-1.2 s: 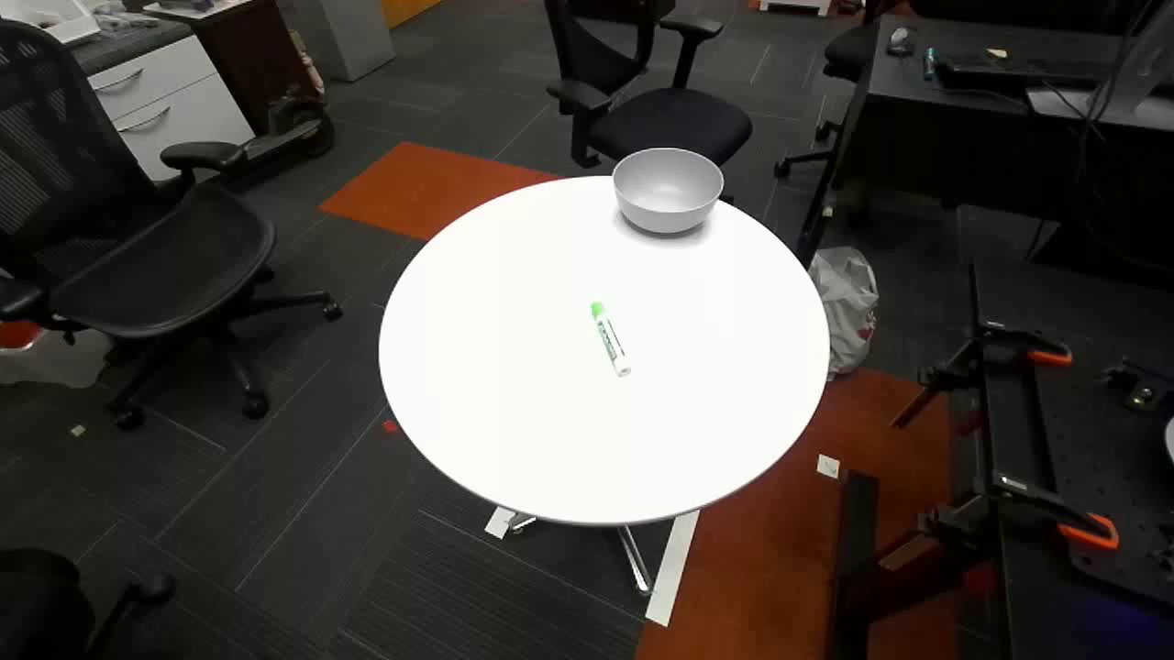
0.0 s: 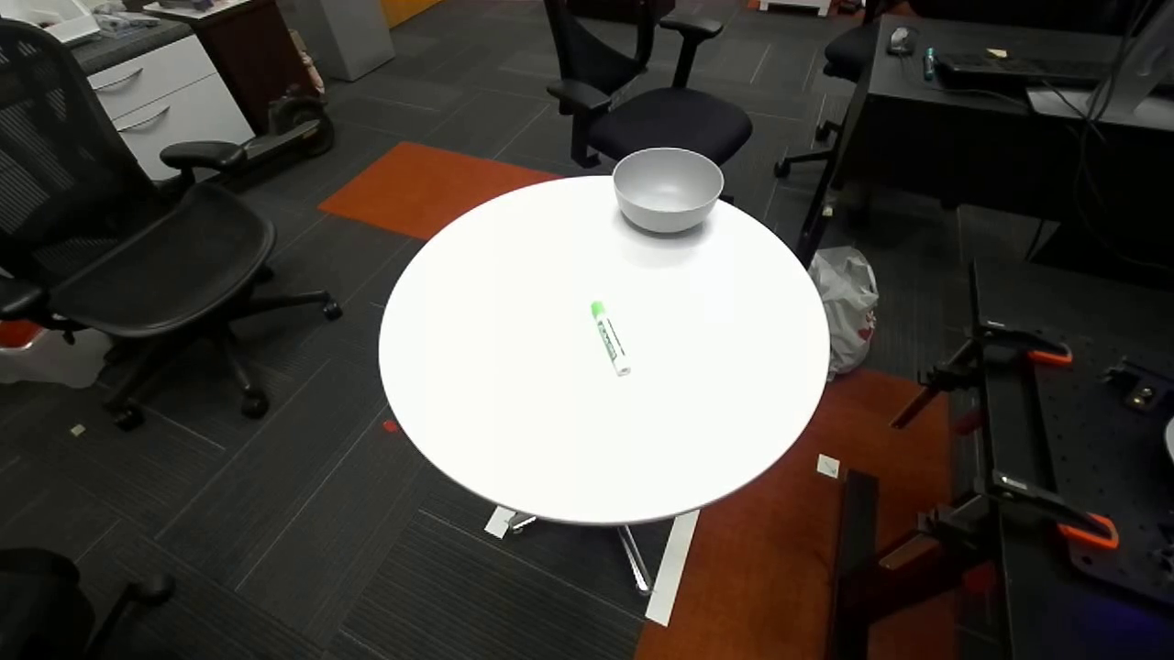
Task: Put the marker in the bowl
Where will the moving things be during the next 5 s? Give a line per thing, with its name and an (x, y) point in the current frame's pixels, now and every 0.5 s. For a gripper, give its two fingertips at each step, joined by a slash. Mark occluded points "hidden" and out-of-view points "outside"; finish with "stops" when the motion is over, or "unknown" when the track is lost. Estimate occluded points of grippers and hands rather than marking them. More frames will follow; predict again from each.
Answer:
green and white marker: (611, 339) (611, 339) (611, 339) (611, 339) (610, 339) (609, 339) (607, 338) (605, 282) (617, 184) (643, 148) (659, 172)
black robot gripper: outside (635, 166)/(713, 147) (597, 274)/(670, 250) (578, 323)/(643, 298) (579, 332)/(632, 312) (579, 341)/(620, 327) (584, 342)/(609, 333) (592, 280)/(606, 275) (608, 178)/(623, 176) (634, 137)/(650, 137) (634, 131)/(674, 134)

